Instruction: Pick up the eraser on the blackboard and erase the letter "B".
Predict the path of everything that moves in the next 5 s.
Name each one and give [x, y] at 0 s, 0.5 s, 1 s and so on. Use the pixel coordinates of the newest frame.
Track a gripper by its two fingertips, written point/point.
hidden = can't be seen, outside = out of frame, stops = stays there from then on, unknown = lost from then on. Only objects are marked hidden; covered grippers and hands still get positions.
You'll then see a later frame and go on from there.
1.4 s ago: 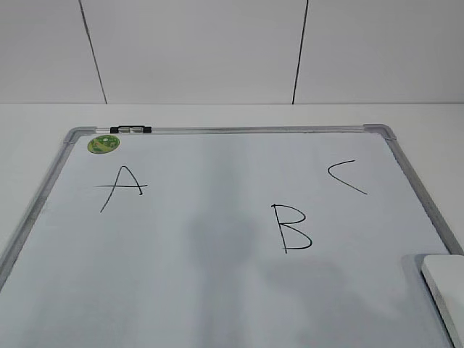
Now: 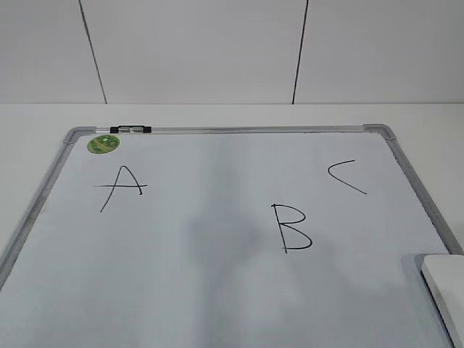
robot's left gripper: outside outside outside outside/[18, 172] [34, 176]/[51, 177] [41, 195]/[58, 196] [34, 201]/[50, 202] [38, 203]/[54, 203] [48, 203]/[51, 203] stops

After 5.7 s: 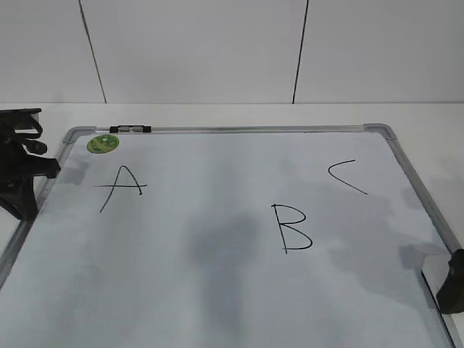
white whiteboard eraser: [463, 302] [462, 289] [460, 275] [448, 259] [387, 232] [337, 212] [330, 216] [309, 227] [273, 245] [313, 223] [330, 216]
robot's right gripper: [446, 311]/outside [442, 318]/outside [446, 300]/outside [430, 255]/outside [337, 217]/[376, 213] [309, 214]/[344, 210] [306, 220]/[341, 216] [276, 230]/[310, 222] [244, 248]/[278, 238] [297, 222]/[332, 216] [315, 218]/[349, 213]

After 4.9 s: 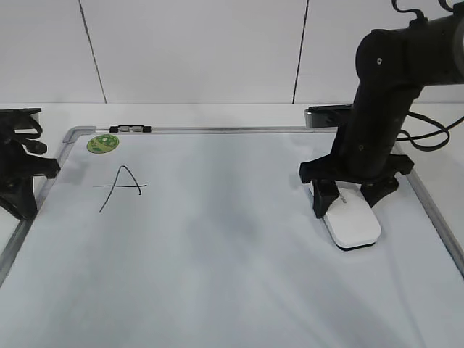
white whiteboard eraser: [344, 213] [259, 231] [257, 244] [268, 237] [303, 211] [319, 207] [353, 204] [387, 201] [413, 197] [414, 202] [415, 204]
robot's right gripper: [320, 216]/[355, 212] [230, 229]/[266, 219] [227, 249]/[262, 236] [235, 247]/[269, 234] [287, 210]/[320, 206] [288, 206]/[322, 203] [320, 172]/[355, 170] [381, 183]/[416, 185] [386, 196]/[421, 197] [387, 198]/[422, 198] [388, 202]/[423, 203]

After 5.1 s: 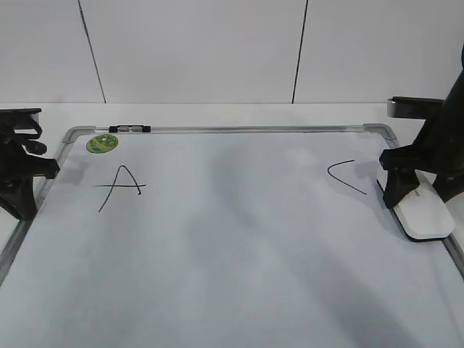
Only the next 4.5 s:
robot's left gripper: [48, 203]/[50, 203] [48, 203]/[50, 203] [47, 203]/[50, 203] [41, 203]/[52, 203] [22, 158]/[45, 159] outside outside stops
robot's right gripper: [389, 203]/[424, 203] [386, 204]/[429, 205] [387, 170]/[431, 171] [391, 150]/[433, 153] [412, 104]/[458, 110] outside outside outside stops

